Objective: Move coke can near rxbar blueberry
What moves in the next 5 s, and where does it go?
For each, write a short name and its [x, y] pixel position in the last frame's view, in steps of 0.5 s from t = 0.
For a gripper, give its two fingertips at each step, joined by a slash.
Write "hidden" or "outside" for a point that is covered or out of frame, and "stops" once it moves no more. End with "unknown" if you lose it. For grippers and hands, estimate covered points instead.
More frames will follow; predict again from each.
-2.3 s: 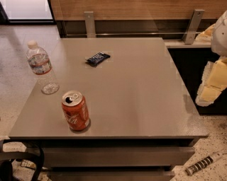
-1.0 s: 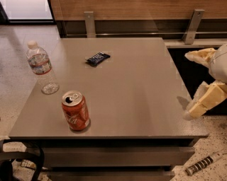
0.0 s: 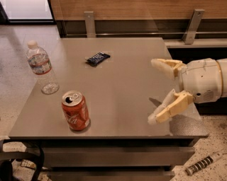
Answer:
red coke can: [76, 111] [76, 111] [76, 111] [76, 111] [76, 111] [76, 111] [76, 111] [76, 111] [75, 112] [74, 112] [83, 103]
robot gripper: [151, 121]/[153, 62] [140, 121]/[142, 63] [129, 123]/[132, 66] [115, 126]/[119, 68] [101, 128]/[107, 71] [88, 131]/[97, 75] [76, 132]/[87, 80] [68, 130]/[79, 85] [67, 126]/[76, 89] [65, 122]/[74, 93] [74, 109]/[83, 85]

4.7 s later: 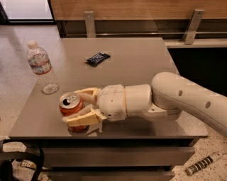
red coke can: [74, 112] [88, 98] [103, 84] [122, 64] [124, 55] [121, 52] [116, 53] [114, 54] [113, 54] [114, 53] [115, 53]
robot gripper: [65, 120]/[73, 94] [79, 104]/[88, 81] [94, 87]/[103, 68] [114, 65]/[124, 48] [117, 56]/[126, 42] [114, 52]/[123, 40] [108, 53]/[117, 42] [106, 54]/[115, 44] [105, 54]/[115, 45] [105, 56]/[117, 44] [104, 58]/[119, 42]

